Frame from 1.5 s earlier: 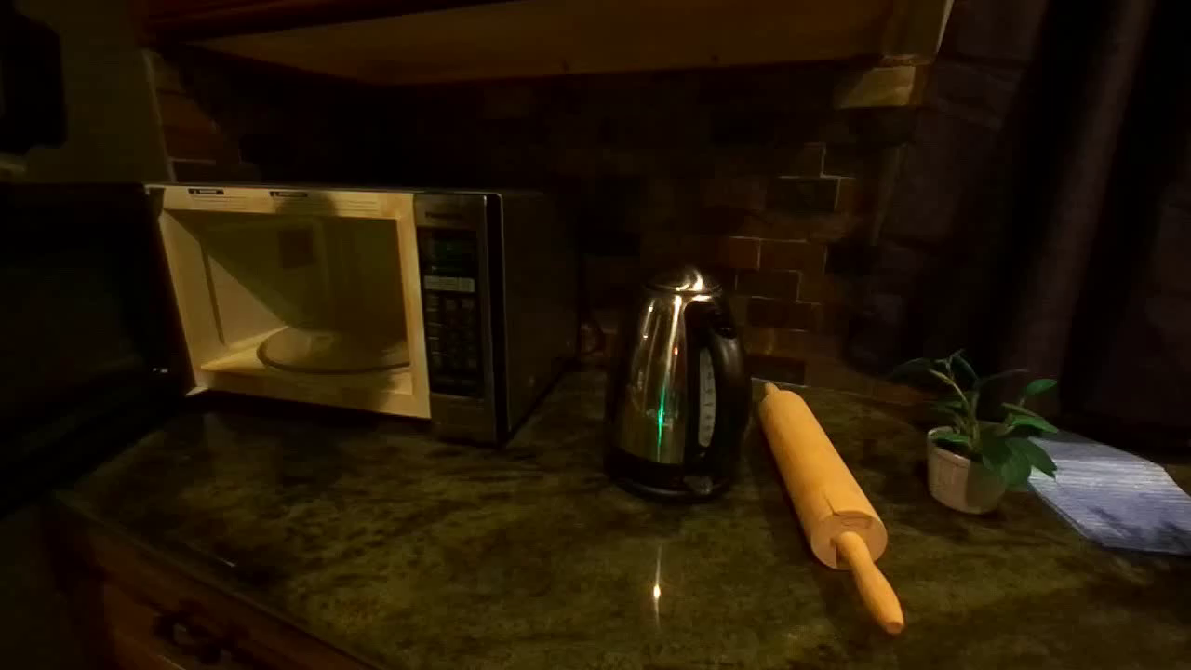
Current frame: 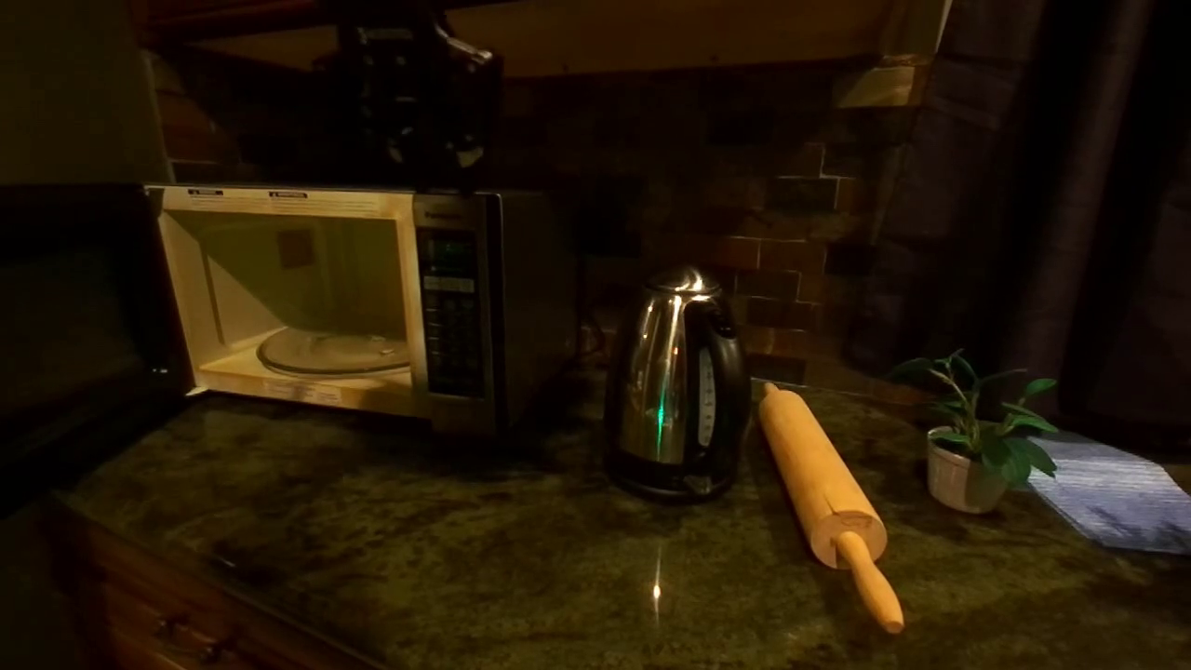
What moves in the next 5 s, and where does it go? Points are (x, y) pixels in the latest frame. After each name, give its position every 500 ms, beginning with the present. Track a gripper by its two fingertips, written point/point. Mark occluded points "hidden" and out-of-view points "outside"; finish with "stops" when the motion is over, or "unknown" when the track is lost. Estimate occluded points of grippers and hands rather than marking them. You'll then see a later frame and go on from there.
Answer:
black two-finger robot gripper: (396, 167)/(467, 164) (508, 183)/(574, 174) (578, 214)/(642, 208) (605, 227)/(669, 220) (605, 229)/(670, 221) (619, 239)/(682, 230) (624, 256)/(687, 248) (626, 272)/(690, 264) stops

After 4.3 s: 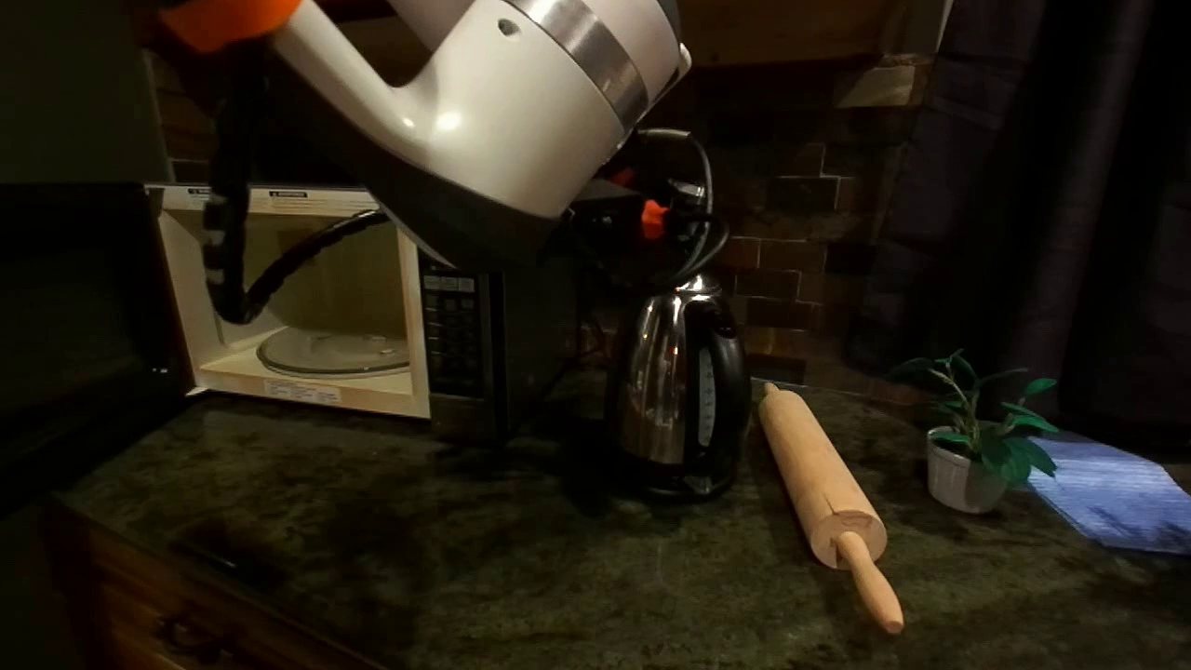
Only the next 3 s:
black two-finger robot gripper: (635, 283)/(698, 277) (634, 279)/(696, 273) (633, 276)/(694, 269) (616, 274)/(681, 266) (596, 272)/(667, 264) (576, 270)/(652, 263) (523, 202)/(612, 189)

